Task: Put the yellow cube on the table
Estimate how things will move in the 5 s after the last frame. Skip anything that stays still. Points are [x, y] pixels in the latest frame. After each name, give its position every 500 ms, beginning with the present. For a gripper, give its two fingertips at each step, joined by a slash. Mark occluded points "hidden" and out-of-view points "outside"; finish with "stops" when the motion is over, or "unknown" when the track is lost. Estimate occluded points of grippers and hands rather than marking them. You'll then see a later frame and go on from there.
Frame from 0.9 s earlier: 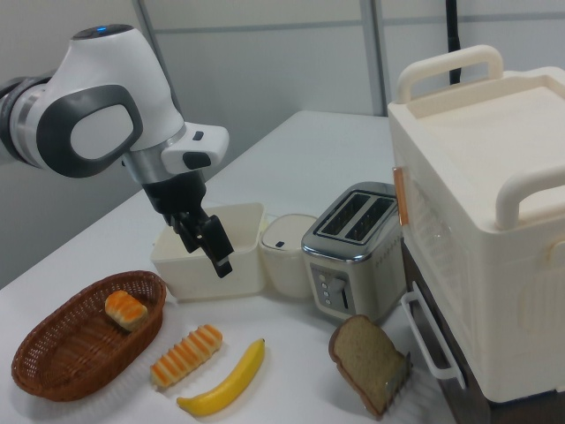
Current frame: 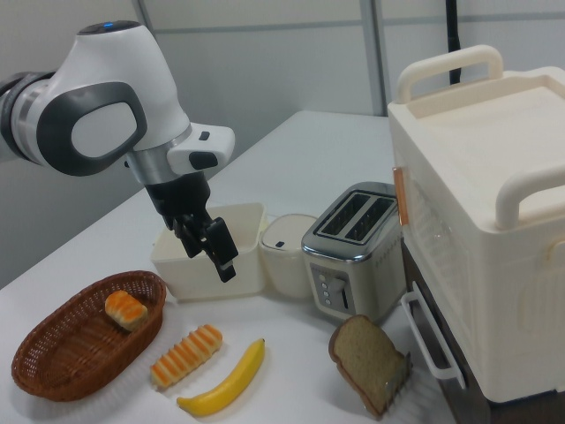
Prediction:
gripper: [229, 278]/[198, 256] [229, 279]/[198, 257] [235, 293]/[205, 269] [285, 364]/[261, 320] outside/[344, 371] outside/[351, 397] outside/[346, 410] outside outside outside outside

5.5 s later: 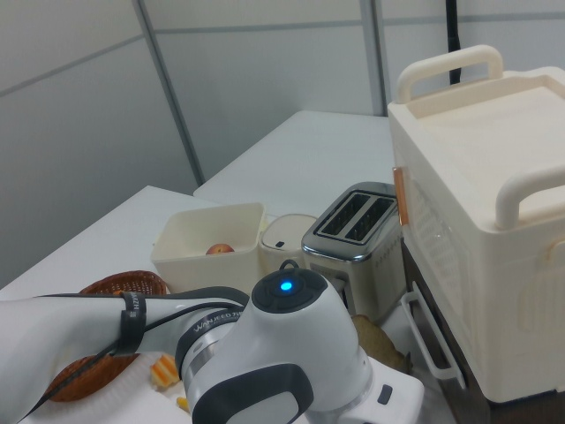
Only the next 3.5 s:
yellow cube: hidden hidden [348, 412] [323, 387] [292, 357] [300, 366] [308, 375] [308, 375]
gripper: outside outside outside/[357, 422] [309, 379]/[288, 359] [303, 357]/[281, 342] [298, 351]/[276, 338] [304, 351]/[270, 331] [283, 339]/[245, 320]

